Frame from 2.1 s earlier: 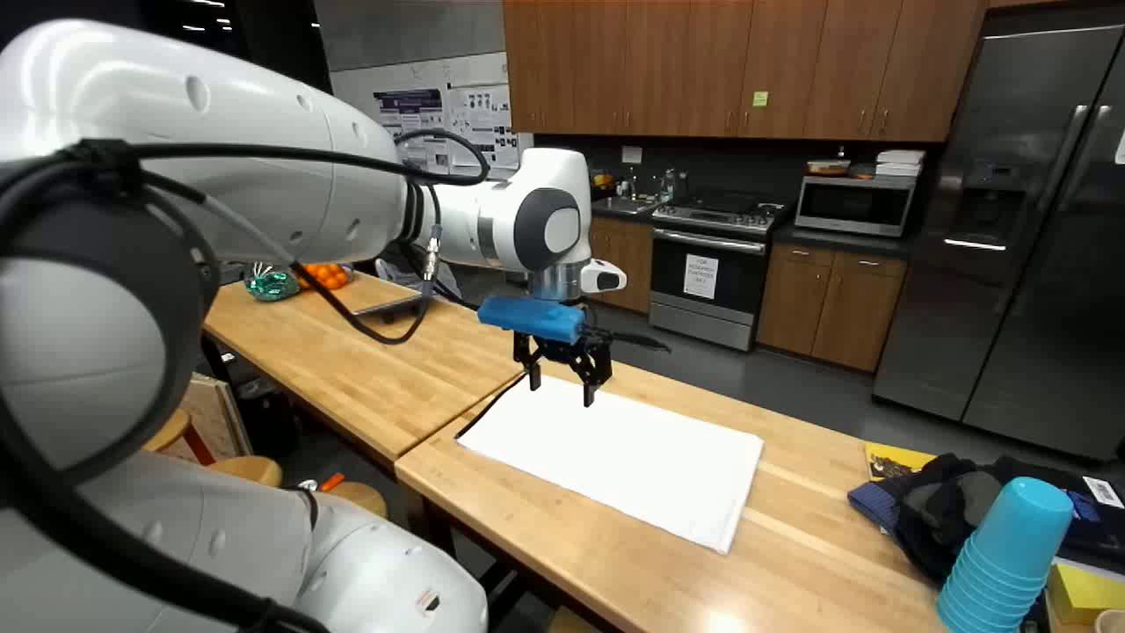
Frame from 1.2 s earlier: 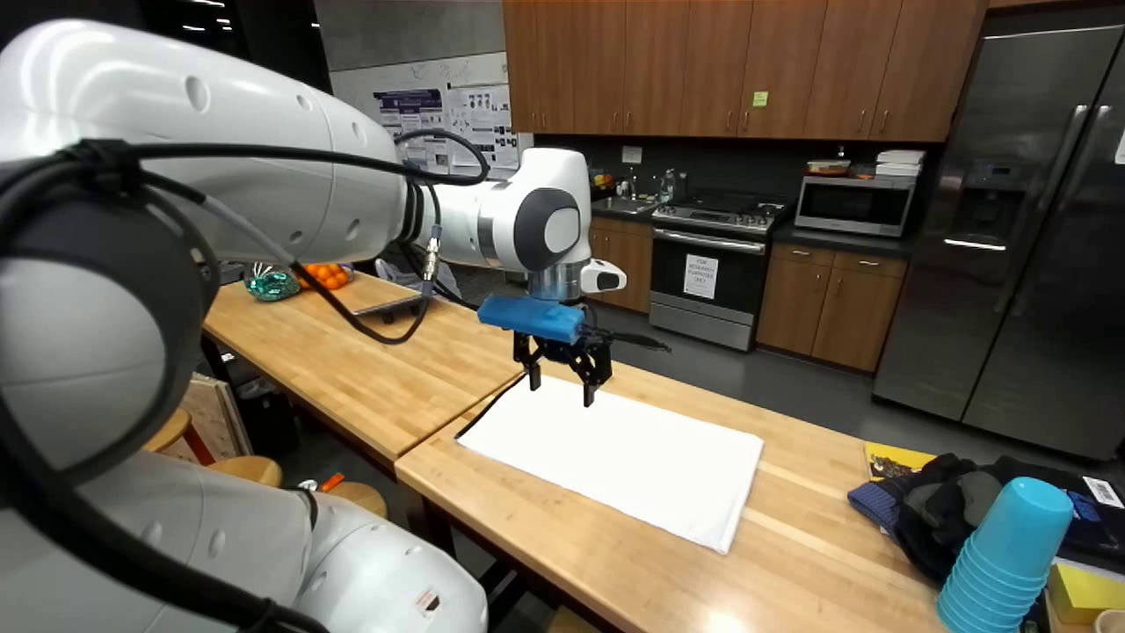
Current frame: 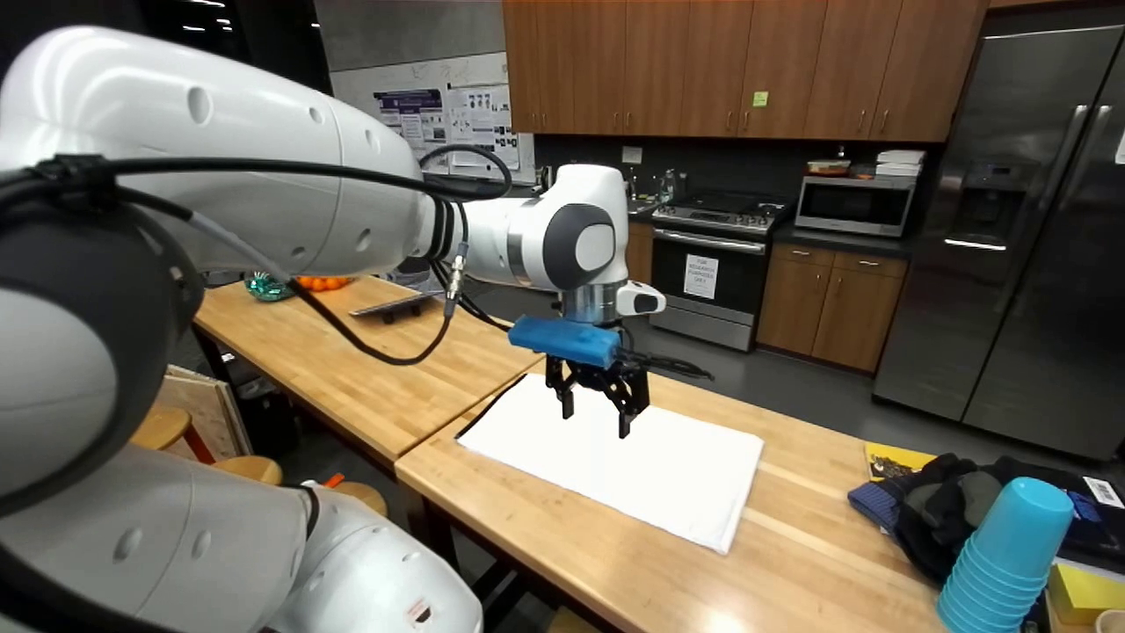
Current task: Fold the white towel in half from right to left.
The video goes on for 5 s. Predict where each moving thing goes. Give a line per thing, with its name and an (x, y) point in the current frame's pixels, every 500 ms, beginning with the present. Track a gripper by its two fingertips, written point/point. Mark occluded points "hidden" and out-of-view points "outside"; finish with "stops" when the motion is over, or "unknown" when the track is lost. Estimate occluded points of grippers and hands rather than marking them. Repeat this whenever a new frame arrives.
gripper: (624, 437)/(572, 419) (689, 464)/(629, 450) (731, 485)/(665, 475) (742, 483)/(679, 469) (735, 433)/(677, 428) (736, 435)/(679, 430) (775, 454)/(715, 448) (776, 461)/(721, 449) (753, 454)/(703, 438) (761, 481)/(709, 465) (775, 504)/(721, 487)

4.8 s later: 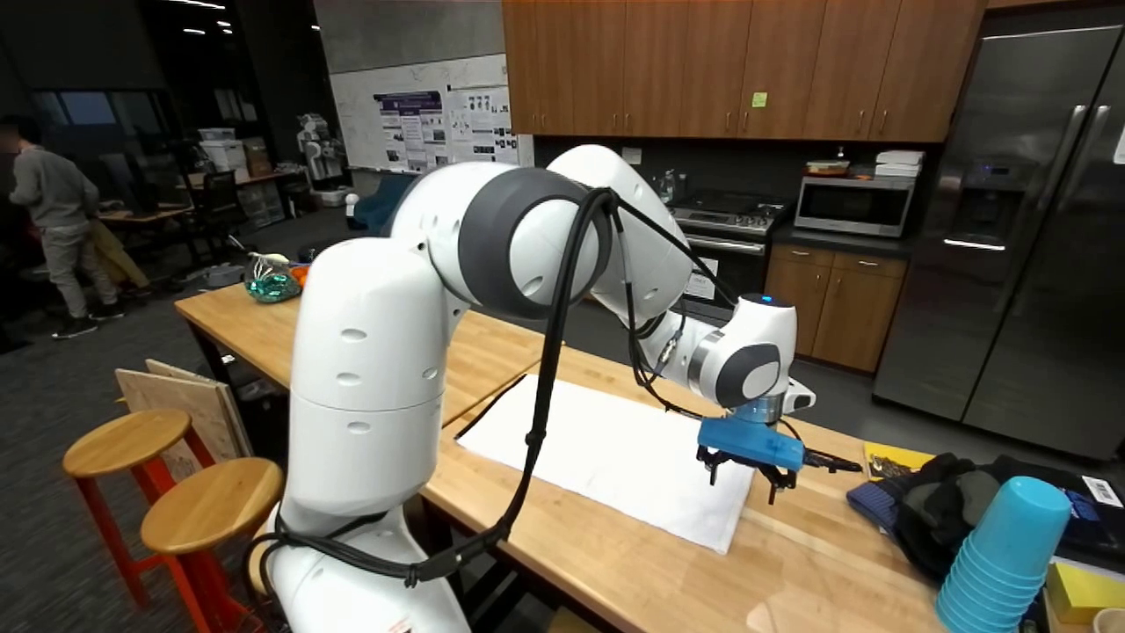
gripper: (770, 500)/(716, 483) (781, 499)/(727, 482) (770, 508)/(718, 490) (775, 526)/(722, 506) (775, 522)/(724, 500) (769, 516)/(719, 493) (766, 518)/(717, 495) (760, 521)/(718, 501) (744, 508)/(730, 502) (738, 500)/(737, 499) (740, 465)/(739, 465)

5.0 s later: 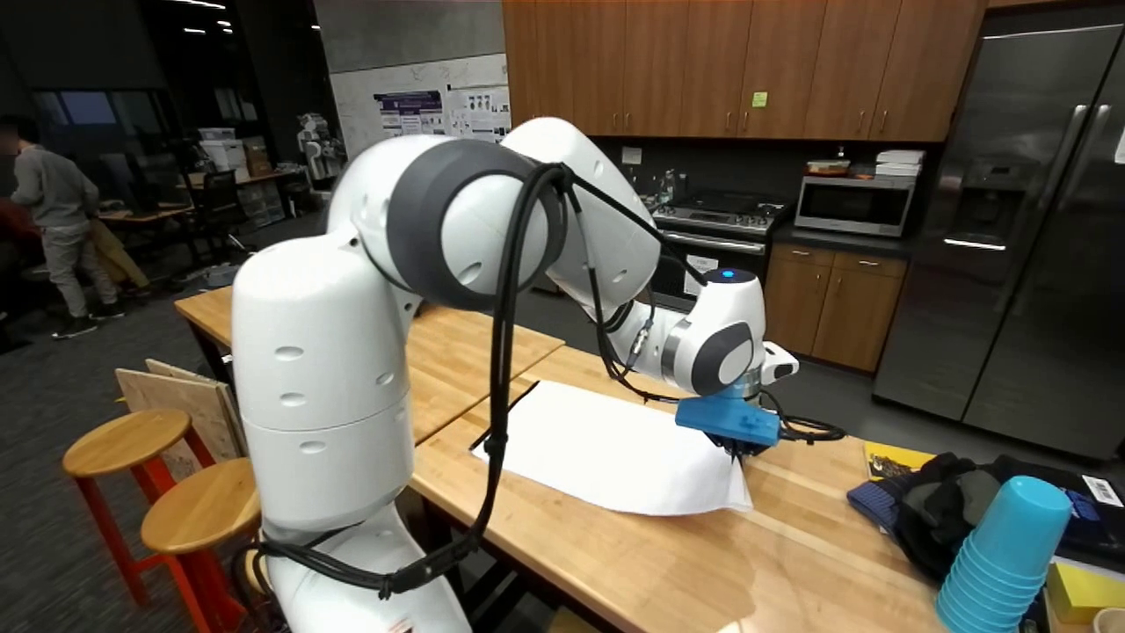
white towel: (617, 450) (612, 448) (606, 445) (600, 441) (593, 438) (588, 436) (583, 435) stops
gripper: (740, 465)/(739, 465) (735, 426)/(734, 426) (699, 395)/(698, 395) (668, 371)/(667, 372) (635, 360)/(634, 361) (618, 357)/(617, 357) (603, 353)/(602, 354) (584, 354)/(583, 355) (572, 360)/(571, 360) (557, 365)/(556, 365) (544, 365)/(539, 368)

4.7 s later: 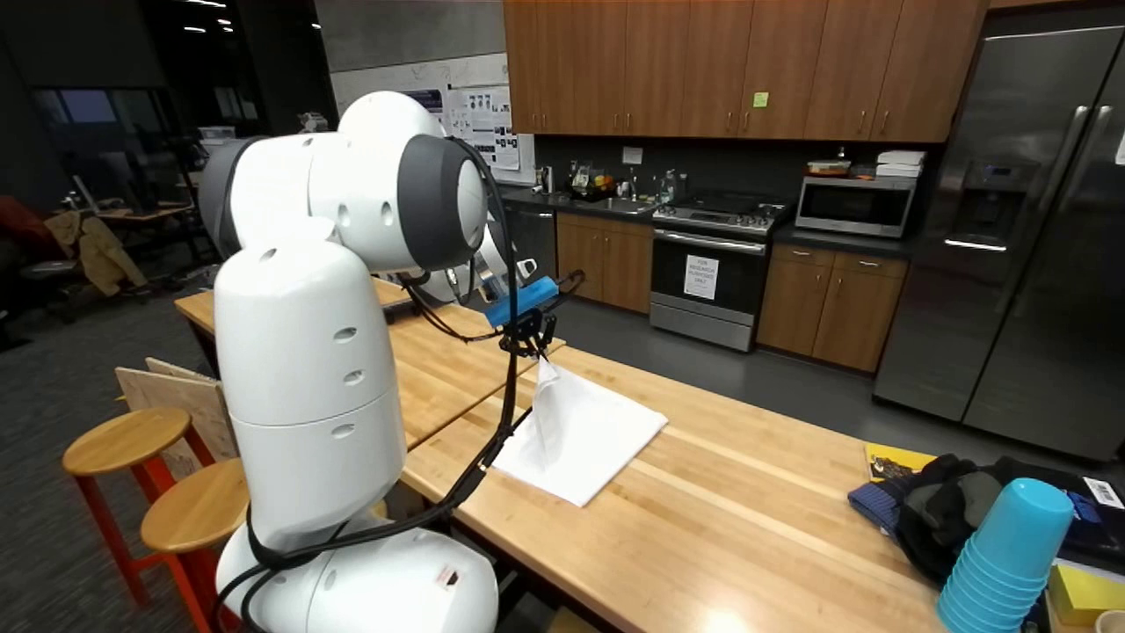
gripper: (548, 366)/(548, 366) (546, 363)/(536, 370) (546, 363)/(536, 369) (546, 363)/(536, 369) (546, 363)/(536, 369) (546, 363)/(536, 369) (546, 363)/(536, 369) (546, 363)/(536, 369) (547, 361)/(529, 372) (543, 360)/(506, 368) (543, 361)/(507, 365)

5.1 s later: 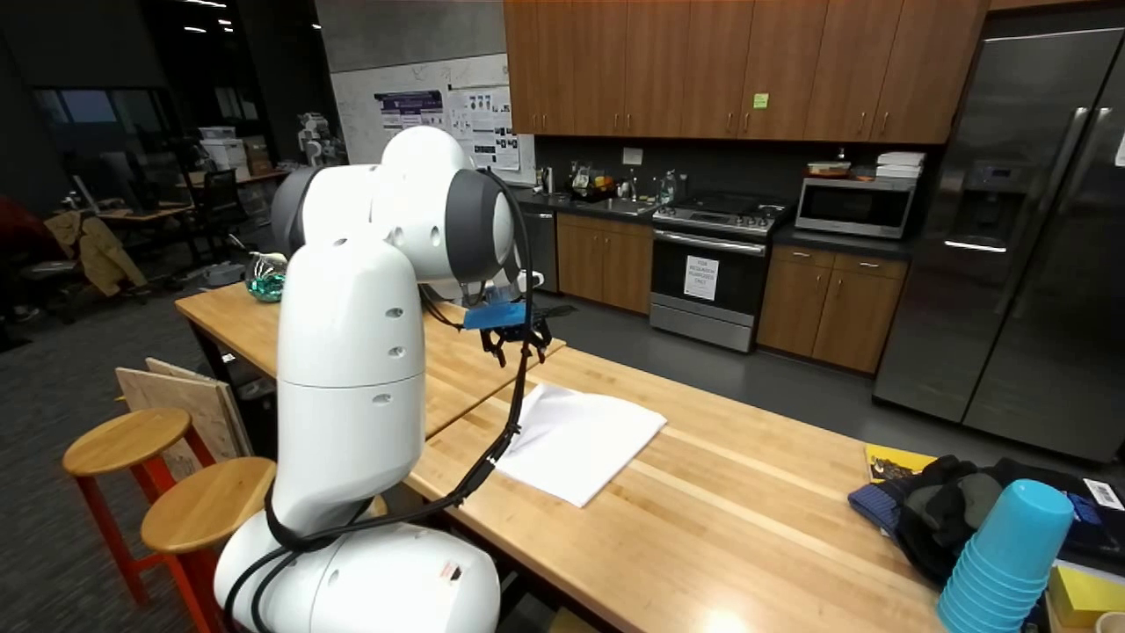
gripper: (543, 361)/(507, 365) (542, 368)/(506, 375) (551, 373)/(514, 383) (558, 377)/(522, 389) (555, 380)/(519, 392) (564, 386)/(529, 400) (567, 389)/(537, 402) (555, 394)/(545, 399) (542, 389)/(541, 389) stops

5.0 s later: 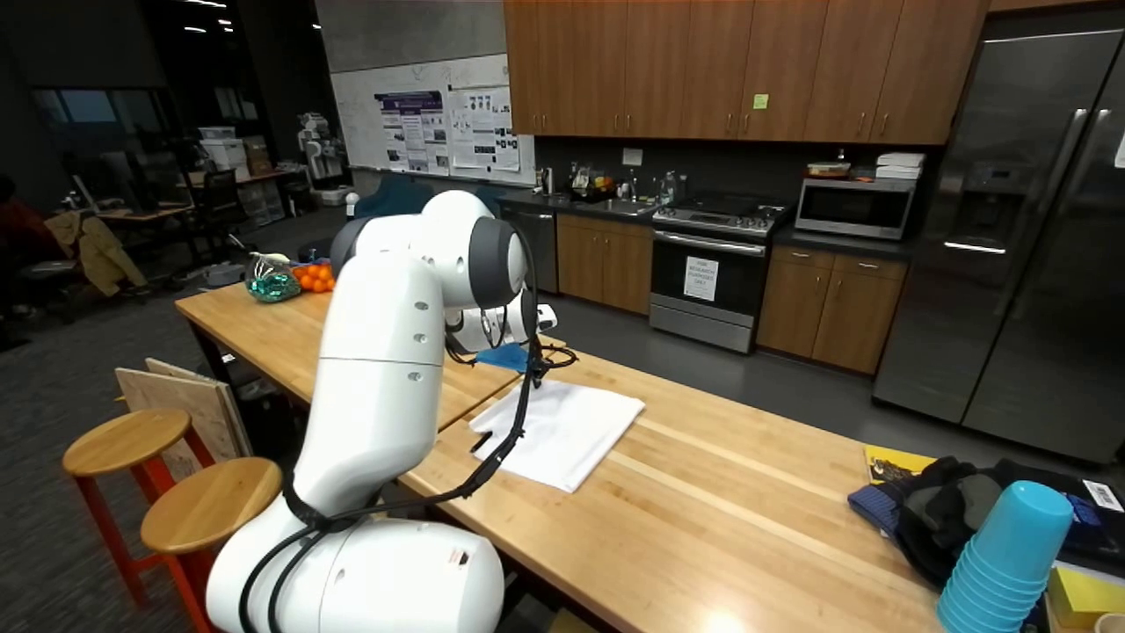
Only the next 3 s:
gripper: (539, 383)/(537, 383) (541, 386)/(533, 384) (541, 386)/(533, 384) (530, 368)/(510, 364) (514, 348)/(485, 346) (531, 363)/(504, 362) (529, 389)/(507, 384)

